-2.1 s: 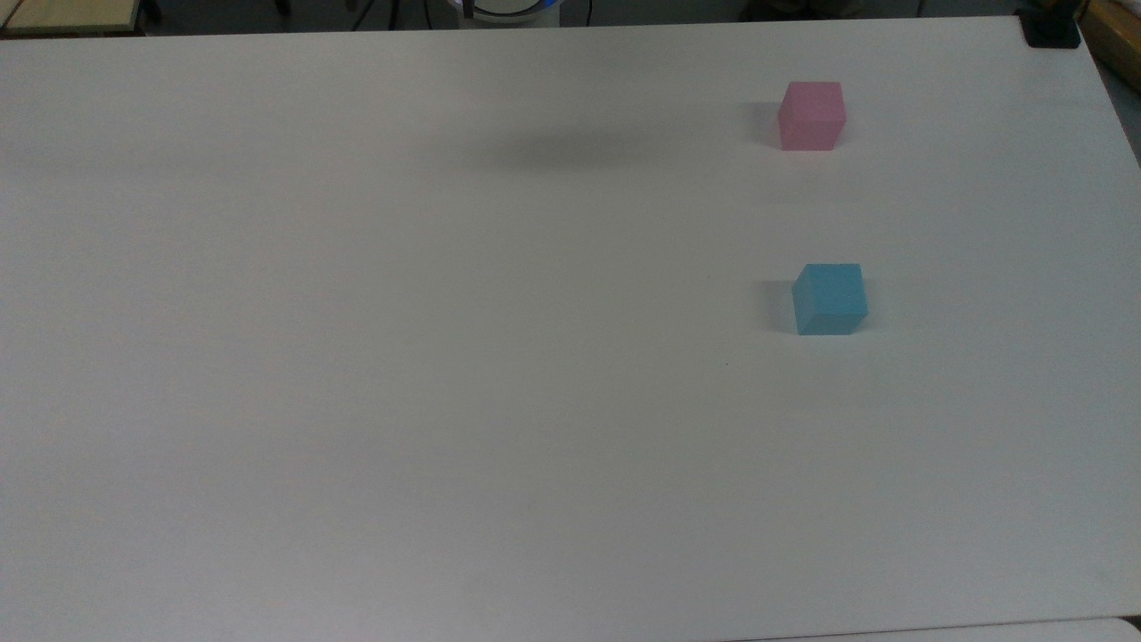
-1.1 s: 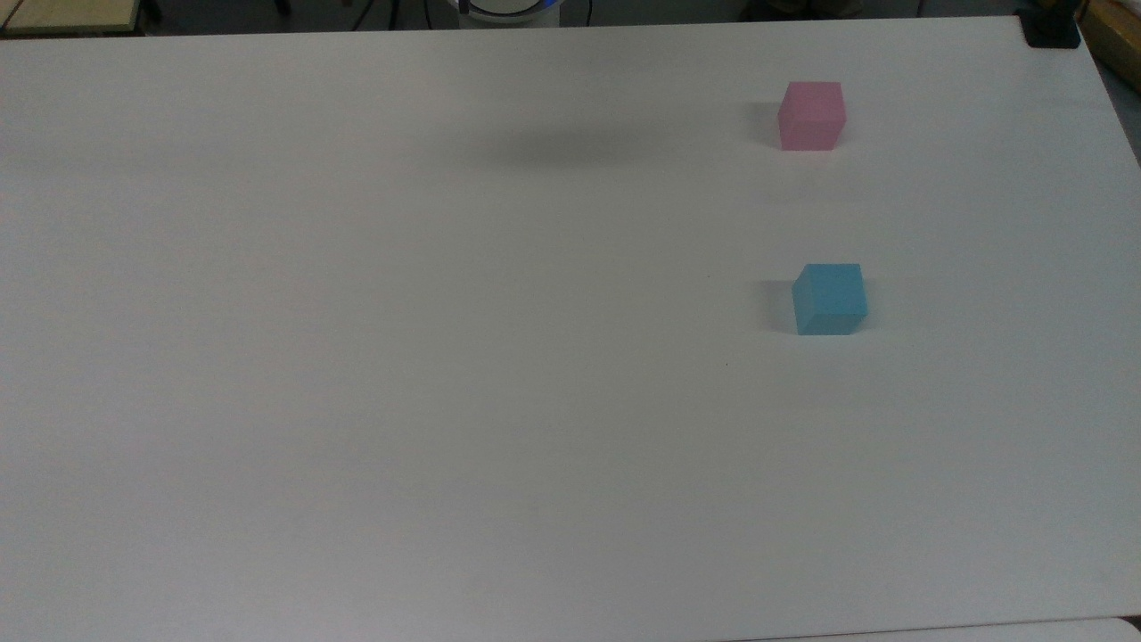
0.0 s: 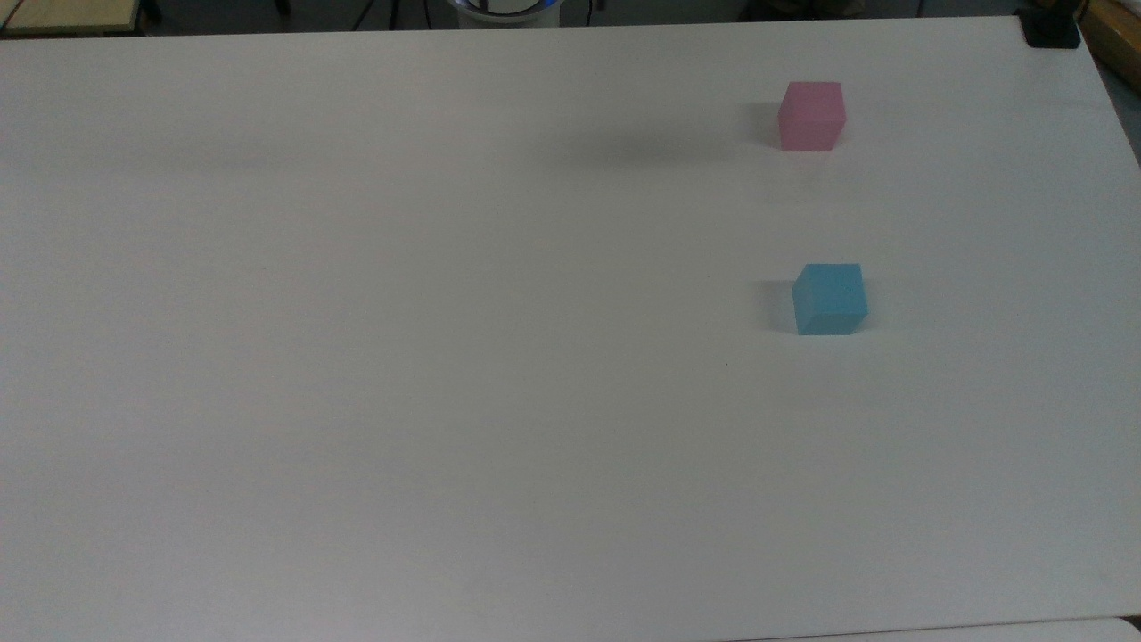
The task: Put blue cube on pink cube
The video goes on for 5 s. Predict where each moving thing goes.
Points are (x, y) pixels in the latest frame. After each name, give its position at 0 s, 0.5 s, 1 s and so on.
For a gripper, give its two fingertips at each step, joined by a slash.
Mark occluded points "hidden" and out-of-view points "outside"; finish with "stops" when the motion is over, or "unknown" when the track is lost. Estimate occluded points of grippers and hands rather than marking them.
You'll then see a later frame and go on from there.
blue cube: (829, 300) (829, 300) (829, 300) (829, 300) (829, 300) (832, 299) (840, 298) (866, 237) (877, 169) (882, 102) (878, 28)
black two-finger gripper: (485, 7)/(599, 9) (687, 6)/(796, 4) (800, 74)/(900, 67) (818, 202)/(907, 194) (803, 270)/(888, 267) (797, 296)/(876, 293) (810, 300)/(878, 291) (833, 243)/(908, 228) (843, 176)/(924, 157) (848, 109)/(929, 90) (847, 33)/(924, 22)

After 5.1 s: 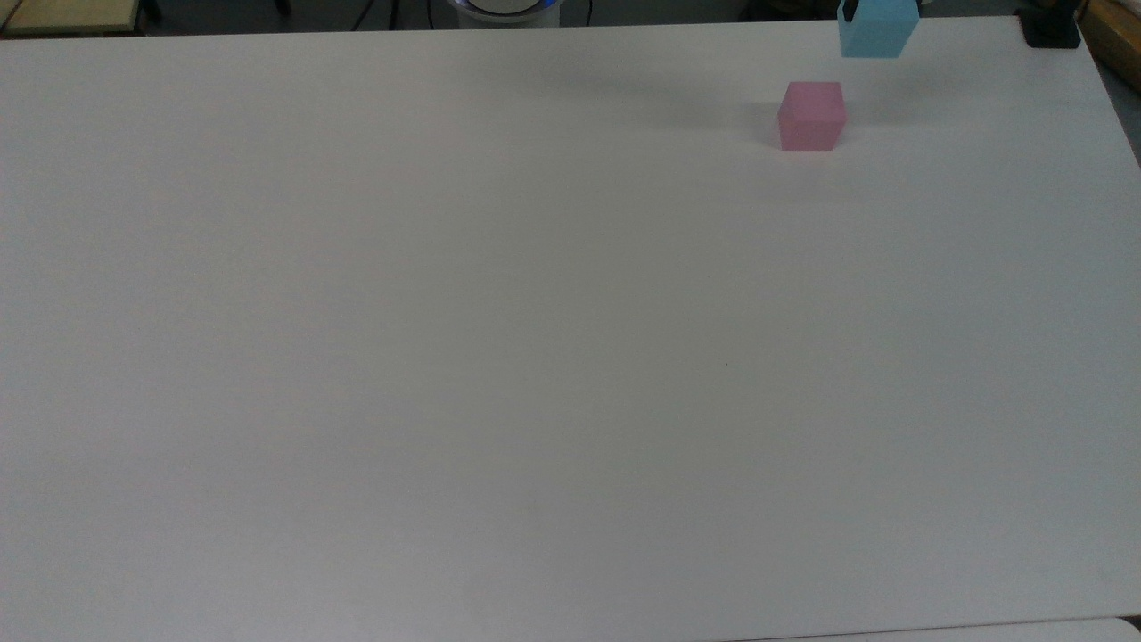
blue cube: (877, 14) (854, 26) (839, 42) (833, 52) (825, 66) (828, 73) (828, 79) stops
black two-finger gripper: (847, 20)/(924, 9) (826, 32)/(892, 18) (813, 49)/(876, 31) (808, 59)/(869, 39) (799, 72)/(860, 53) (801, 77)/(861, 60) (797, 80)/(865, 69) (790, 82)/(868, 82) (817, 32)/(902, 37) outside outside

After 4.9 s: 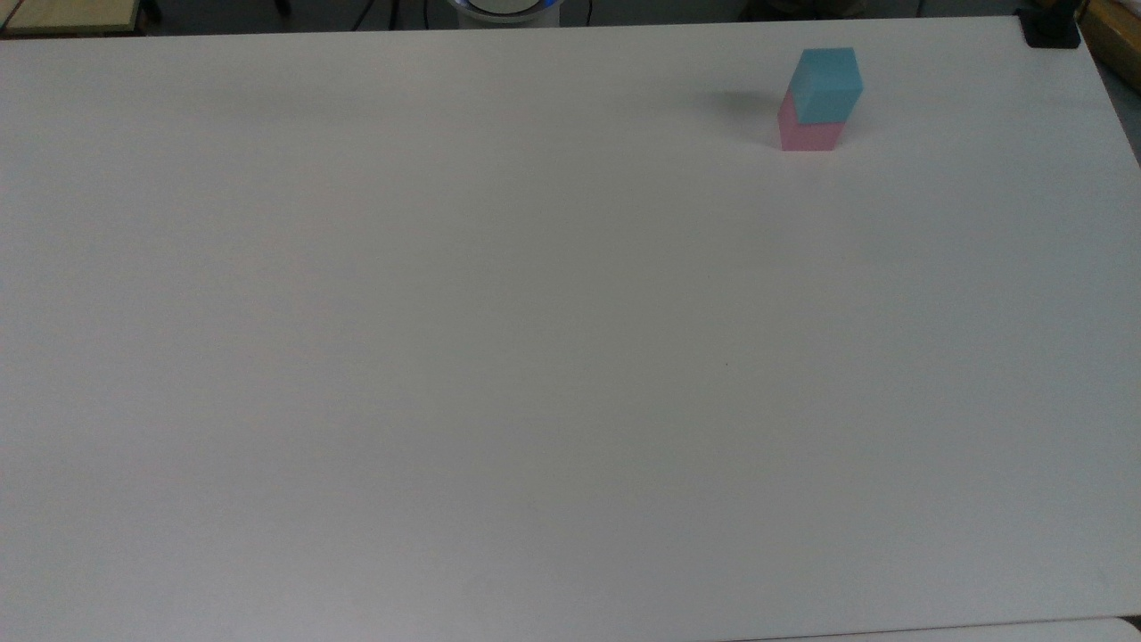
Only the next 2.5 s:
black two-finger gripper: outside outside outside (377, 16)/(491, 23) (364, 32)/(478, 40) (349, 32)/(463, 41)

